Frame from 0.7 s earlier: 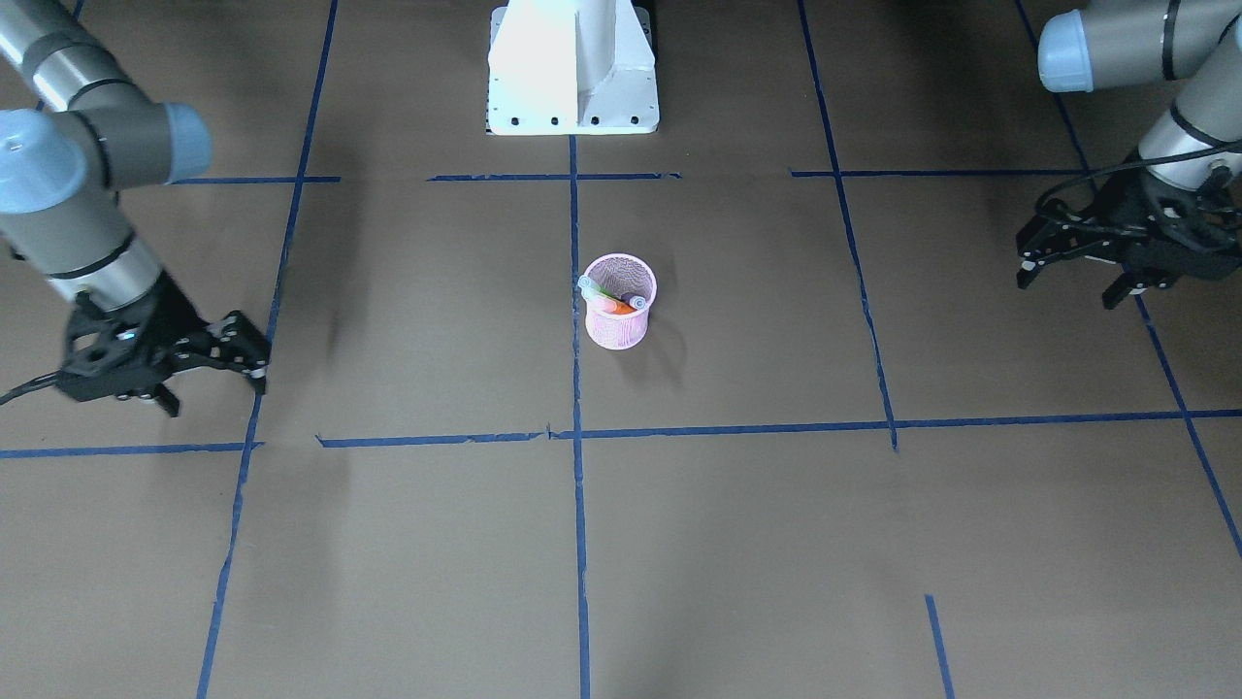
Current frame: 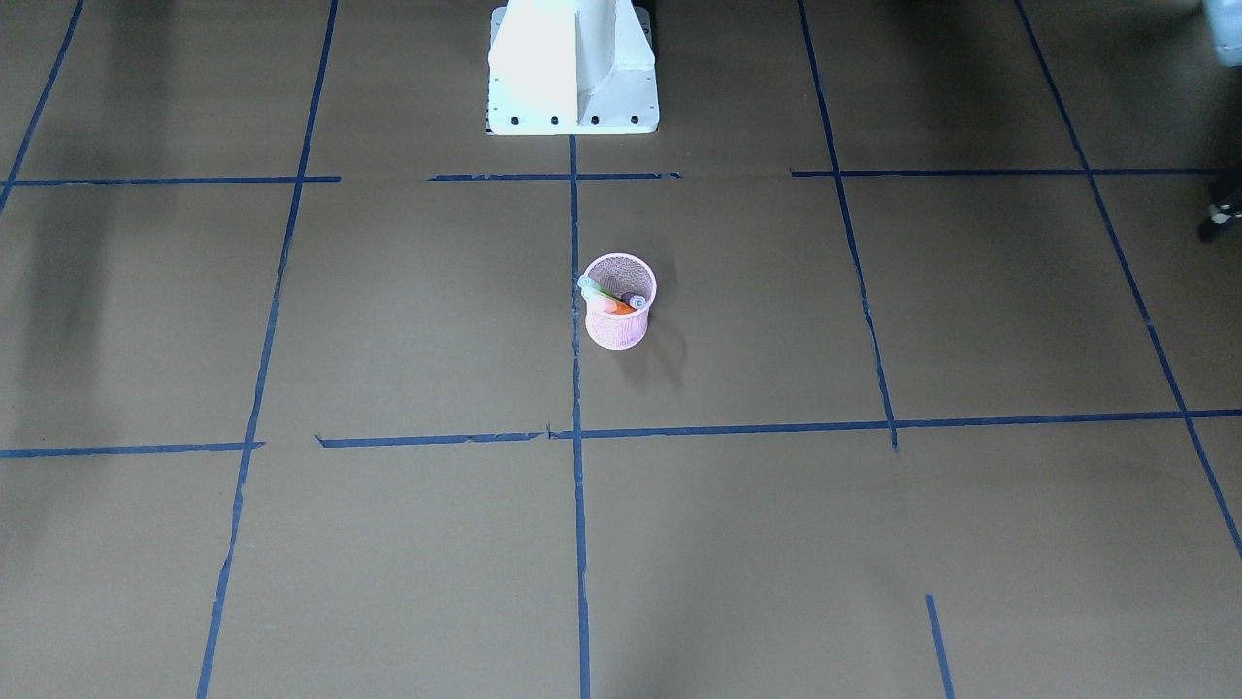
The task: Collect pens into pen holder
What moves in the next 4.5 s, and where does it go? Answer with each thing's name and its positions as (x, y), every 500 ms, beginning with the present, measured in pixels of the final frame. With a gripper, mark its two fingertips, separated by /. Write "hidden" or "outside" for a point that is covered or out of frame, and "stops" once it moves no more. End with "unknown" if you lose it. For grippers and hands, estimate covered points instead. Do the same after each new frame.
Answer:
robot's left gripper: outside/(1207, 237) outside outside outside outside outside outside outside stops

